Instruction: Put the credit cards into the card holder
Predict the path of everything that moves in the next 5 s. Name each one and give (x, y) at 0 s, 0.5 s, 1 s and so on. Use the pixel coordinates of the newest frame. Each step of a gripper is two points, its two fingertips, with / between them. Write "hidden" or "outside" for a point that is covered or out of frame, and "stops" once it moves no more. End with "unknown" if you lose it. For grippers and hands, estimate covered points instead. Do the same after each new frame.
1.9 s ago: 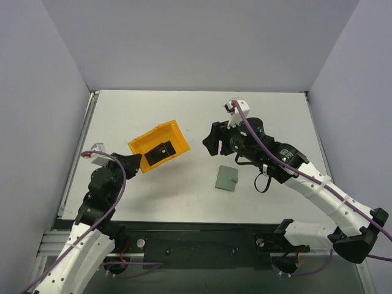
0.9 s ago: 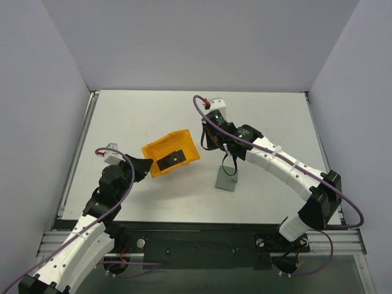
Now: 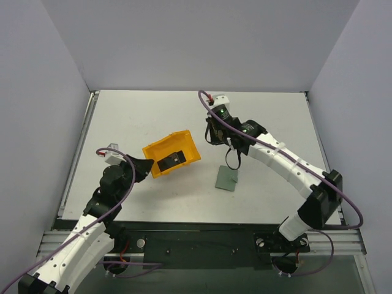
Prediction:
yellow plastic bin: (171, 153) (169, 154) (167, 153) (166, 150) (165, 150) (167, 152) (166, 156) (160, 163) (153, 170) (161, 174) (167, 177)
black card with chip: (175, 159) hidden hidden hidden hidden hidden hidden hidden (153, 177) (164, 179) (174, 179)
black credit card: (169, 162) (166, 161) (164, 157) (162, 156) (161, 157) (162, 158) (161, 162) (157, 169) (152, 176) (163, 179) (172, 180)
stacked black credit cards: (171, 160) (167, 160) (164, 157) (162, 156) (161, 157) (162, 158) (161, 162) (157, 169) (152, 176) (163, 179) (173, 180)
black credit card: (172, 160) (168, 160) (164, 157) hidden hidden hidden hidden hidden (153, 176) (163, 179) (173, 180)
robot's left gripper: (151, 161)/(153, 160) (149, 161)/(151, 160) (145, 155)/(147, 154) (146, 154)/(148, 154) (146, 155)/(148, 154) (148, 156)/(150, 156) (147, 158)/(149, 157) (149, 156)/(150, 155) (148, 161)/(149, 160) (142, 169)/(143, 168) (144, 183)/(151, 178)
robot's right gripper: (213, 136)/(213, 136) (210, 137)/(210, 137) (174, 146)/(181, 141) (166, 157)/(177, 149) (164, 153)/(180, 144) (162, 154)/(178, 147) (161, 158)/(177, 152) (162, 167)/(174, 162) (166, 162)/(178, 158) (175, 156)/(188, 152) (182, 159)/(195, 156)

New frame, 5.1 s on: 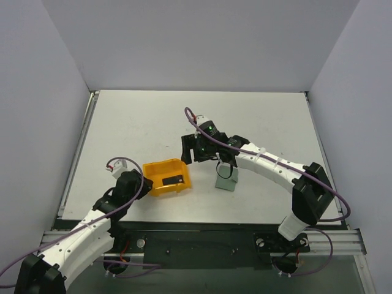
yellow plastic bin: (167, 177) (168, 169) (169, 161) (170, 156) (171, 154) (170, 156) (169, 156) (170, 155) (170, 155) (167, 157) (164, 157)
black credit card: (172, 180) (169, 173) (166, 166) (165, 163) (165, 161) (164, 161) (164, 162) (164, 162) (164, 162) (161, 162) (160, 162)
stacked black credit cards: (173, 180) (169, 173) (166, 166) (165, 163) (165, 161) (164, 161) (164, 162) (164, 162) (164, 162) (161, 162) (160, 162)
robot's left gripper: (146, 186)/(152, 181) (150, 181)/(152, 179) (151, 167)/(154, 167) (155, 163)/(158, 163) (152, 163)/(155, 162) (152, 165)/(155, 164) (153, 164)/(155, 163) (155, 163)/(158, 163) (152, 164)/(155, 163) (149, 164)/(152, 164) (148, 164)/(151, 164)
robot's right gripper: (182, 159)/(195, 155) (184, 158)/(197, 155) (165, 168)/(177, 159) (169, 157)/(184, 148) (166, 160)/(183, 153) (164, 165)/(178, 159) (163, 165)/(175, 158) (167, 160)/(182, 152) (163, 163)/(179, 154) (159, 168)/(171, 161) (163, 166)/(169, 162)

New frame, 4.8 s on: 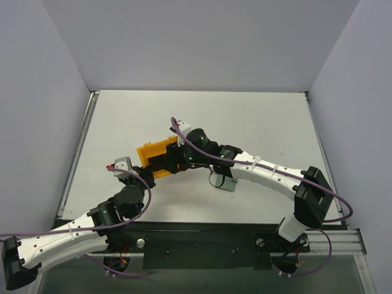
yellow plastic bin: (164, 157) (165, 157) (165, 156) (162, 156) (159, 157) (157, 153) (155, 146) (149, 136) stops
black card with chip: hidden hidden hidden hidden (156, 164) (164, 160) (175, 154) stops
black credit card: (160, 162) (162, 163) (163, 163) (176, 157) (190, 149) (198, 146) (203, 145) stops
stacked black credit cards: (160, 162) (162, 163) (163, 163) (176, 157) (190, 149) (195, 160) (195, 176) stops
black credit card: hidden hidden hidden hidden (155, 164) (153, 160) (149, 153) (143, 142) stops
robot's left gripper: (148, 164)/(151, 164) (149, 164)/(151, 163) (150, 165)/(153, 165) (153, 165)/(155, 164) (143, 169)/(146, 167) (135, 159)/(137, 157) (137, 157)/(139, 156) (129, 150)/(137, 143) (131, 157)/(141, 148) (137, 165)/(147, 157) (140, 169)/(146, 163)
robot's right gripper: (164, 166)/(171, 162) (164, 165)/(169, 162) (162, 167)/(165, 165) (171, 162)/(171, 162) (195, 145)/(195, 145) (190, 155)/(201, 151) (197, 159)/(210, 155) (202, 159)/(215, 156) (200, 145)/(212, 144) (181, 150)/(187, 148) (175, 151)/(180, 149)

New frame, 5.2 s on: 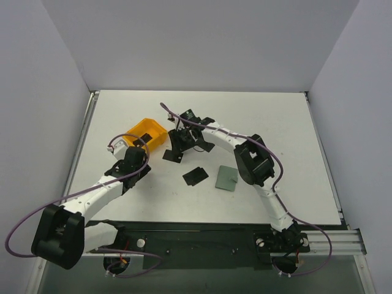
black card with chip: (173, 156) (164, 162) (158, 164) (157, 166) (157, 170) (157, 171) (158, 172) (164, 182) (165, 193) hidden (174, 217)
robot's left gripper: (140, 171)/(147, 166) (147, 166)/(147, 166) (150, 166)/(150, 166) (155, 167)/(155, 167) (150, 175)/(151, 174) (144, 169)/(145, 168) (151, 172)/(152, 172) (158, 185)/(158, 185) (159, 195)/(159, 195) (167, 208)/(167, 208) (168, 216)/(169, 216)
robot's right gripper: (172, 154)/(177, 152) (164, 161)/(167, 159) (158, 166)/(161, 165) (158, 169)/(160, 168) (168, 177)/(171, 176) (163, 169)/(167, 169) (159, 174)/(162, 173) (165, 183)/(168, 182) (166, 198)/(170, 196) (170, 223)/(173, 221) (178, 230)/(181, 228)

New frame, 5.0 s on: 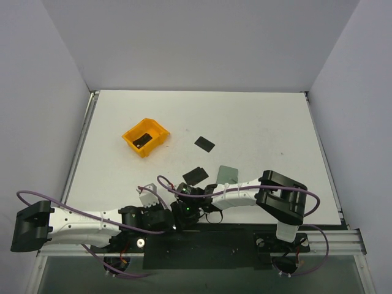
robot's left gripper: (168, 216)/(168, 216) (166, 217)/(166, 217) (161, 215)/(161, 215) (163, 201)/(169, 200) (171, 204)/(173, 205) (178, 207)/(178, 207) (177, 210)/(178, 210) (176, 208)/(176, 208) (164, 206)/(164, 206) (165, 201)/(165, 201) (160, 198)/(161, 198)
robot's right gripper: (178, 229)/(181, 228) (182, 217)/(188, 215) (190, 208)/(197, 205) (197, 200)/(205, 197) (198, 197)/(207, 195) (201, 198)/(209, 196) (201, 197)/(210, 195) (202, 197)/(210, 196) (201, 198)/(210, 197) (188, 208)/(197, 208) (178, 217)/(187, 219)

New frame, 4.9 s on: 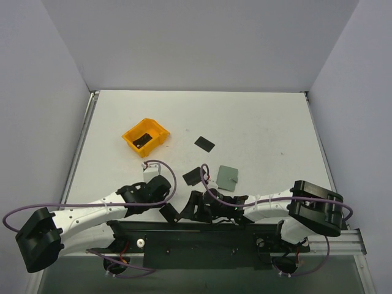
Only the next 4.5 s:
robot's left gripper: (161, 199)/(162, 199) (159, 197)/(160, 197) (162, 200)/(163, 200) (165, 201)/(165, 201) (169, 203)/(169, 203) (169, 204)/(169, 204) (168, 206)/(168, 206) stops
robot's right gripper: (181, 216)/(190, 218) (175, 224)/(184, 227) (171, 224)/(179, 227) (173, 223)/(180, 226) (172, 221)/(178, 225) (173, 222)/(177, 225) (175, 221)/(180, 224) (177, 221)/(181, 224) (181, 221)/(183, 222) (183, 221)/(184, 221)

